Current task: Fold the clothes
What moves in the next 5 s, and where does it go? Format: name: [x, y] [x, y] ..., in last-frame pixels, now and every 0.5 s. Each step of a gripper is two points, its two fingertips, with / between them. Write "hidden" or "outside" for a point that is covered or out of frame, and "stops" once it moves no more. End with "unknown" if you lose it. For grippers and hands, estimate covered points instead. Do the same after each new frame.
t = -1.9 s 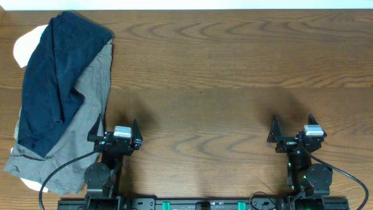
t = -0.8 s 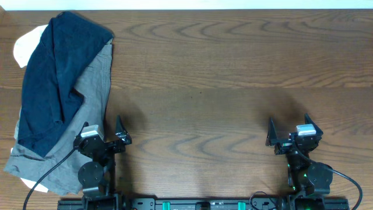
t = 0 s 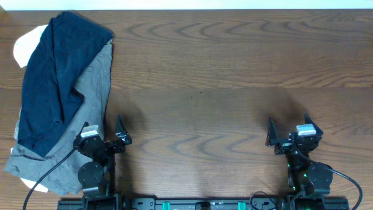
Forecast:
robot's left gripper: [88, 123]/[118, 116] [88, 123]/[118, 116] [88, 123]/[118, 116] [88, 123]/[118, 116] [88, 123]/[118, 116] [87, 125]/[117, 118] [82, 122]/[113, 113] [79, 101]/[111, 93] [71, 79]/[105, 73] [46, 56]/[79, 50] [49, 69]/[75, 62]
robot's right gripper: [271, 119]/[303, 115] [271, 119]/[303, 115] [271, 119]/[303, 115] [271, 119]/[303, 115] [271, 118]/[304, 115] [271, 117]/[304, 112] [269, 120]/[303, 112] [273, 112]/[308, 105] [266, 84]/[296, 77] [261, 80]/[289, 74] [260, 84]/[288, 79]

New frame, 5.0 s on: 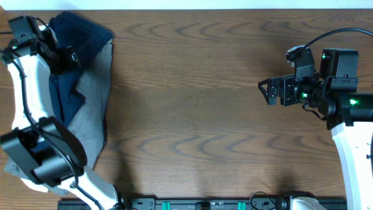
navy blue shorts: [57, 77] [58, 77] [68, 71] [122, 72] [174, 77] [193, 83] [205, 89] stops
robot's left gripper: [49, 69]/[75, 62] [70, 80]/[77, 78] [58, 56]/[59, 56] [111, 38]/[112, 38] [181, 48]/[182, 48] [214, 64]/[215, 64] [216, 60]/[219, 61] [164, 45]/[189, 48] [173, 44]/[197, 56] [165, 49]/[189, 62] [160, 48]/[185, 61]
robot's right gripper: [260, 84]/[288, 79] [261, 86]/[287, 81] [266, 79]/[282, 76] [272, 71]/[285, 70] [285, 72]/[300, 73] [306, 76]/[321, 80] [305, 78]/[319, 82] [283, 75]/[296, 78] [268, 74]/[280, 80] [256, 85]/[265, 90] [247, 90]/[254, 92]

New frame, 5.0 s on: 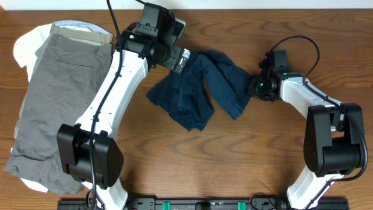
navy blue shorts: [203, 88] [216, 85] [231, 86] [240, 105] [243, 118] [245, 121] [245, 121] [245, 121] [245, 121] [240, 118] [232, 112]
robot's left gripper: [160, 48]/[185, 61] [160, 47]/[185, 60] [144, 20]/[173, 33] [107, 13]/[140, 20] [114, 25]/[143, 30] [151, 49]/[173, 61] [218, 88]/[232, 111] [246, 125]/[258, 148] [245, 116]/[260, 138] [243, 121]/[251, 132] [226, 101]/[227, 101]
robot's right gripper: [247, 90]/[254, 92] [251, 92]/[251, 92] [269, 57]/[269, 57] [218, 74]/[221, 73] [211, 86]/[224, 83] [276, 70]/[294, 75] [312, 73]/[329, 82] [323, 78]/[338, 88] stops

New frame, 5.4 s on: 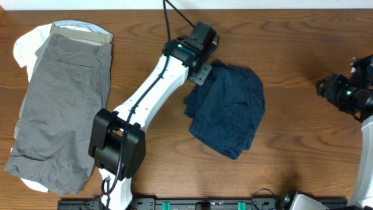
navy blue shorts: [226, 107] [226, 107] [226, 107] [226, 107] [225, 104] [215, 92] [191, 76] stops
robot's left gripper: [195, 73]/[196, 73] [222, 96]/[236, 111] [247, 114]/[262, 129] [244, 118]/[257, 129] [248, 124]/[248, 124] [201, 65]/[202, 65] [177, 52]/[178, 52] stops
robot's right gripper: [317, 83]/[330, 92] [314, 77]/[328, 86] [324, 80]/[337, 90] [325, 80]/[338, 90] [325, 79]/[337, 90] [311, 76]/[322, 86] [238, 88]/[250, 91] [211, 113]/[223, 113] [215, 112]/[230, 112] [221, 112]/[224, 112] [217, 113]/[225, 113]

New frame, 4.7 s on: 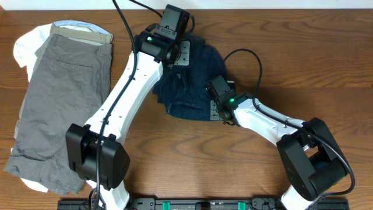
navy blue shorts: [189, 75] [189, 75] [191, 71] [186, 60] [211, 108] [223, 111] [216, 95] [213, 80] [212, 73] stops
robot's left gripper: [175, 52]/[176, 52] [175, 52]/[175, 52] [149, 39]/[149, 39] [107, 34]/[108, 34] [116, 67]/[117, 67] [130, 70]/[130, 70] [155, 46]/[156, 45] [154, 32]/[180, 32] [138, 43]/[166, 41] [136, 86]/[163, 84] [150, 104]/[151, 104]
robot's right gripper: [219, 112]/[225, 112] [220, 112]/[220, 112] [242, 93]/[242, 93] [300, 64]/[300, 64] [334, 100]/[334, 100] [328, 81]/[329, 81] [287, 44]/[287, 44] [249, 20]/[277, 23] [253, 42]/[282, 45] [253, 78]/[278, 81] [255, 106]/[255, 106]

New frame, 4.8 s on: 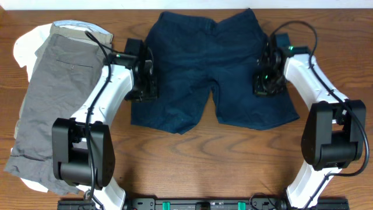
navy blue shorts: [212, 73] [212, 73] [214, 74] [218, 75] [230, 77] [230, 77] [230, 77] [230, 77] [229, 79] stops
robot's left gripper: [148, 99]/[152, 99] [150, 112]/[151, 112] [147, 118]/[147, 118] [144, 123]/[145, 123] [139, 73]/[149, 74] [146, 63]/[160, 64] [146, 71]/[157, 72] [155, 77]/[162, 78] [158, 83]/[159, 83] [146, 108]/[146, 108] [137, 80]/[141, 80]
robot's right gripper: [258, 96]/[258, 96] [254, 107]/[254, 107] [258, 106]/[258, 106] [270, 102]/[270, 102] [293, 89]/[301, 93] [285, 60]/[303, 65] [258, 68]/[277, 68] [256, 69]/[276, 69] [256, 70]/[276, 70] [258, 73]/[277, 75] [256, 98]/[262, 99]

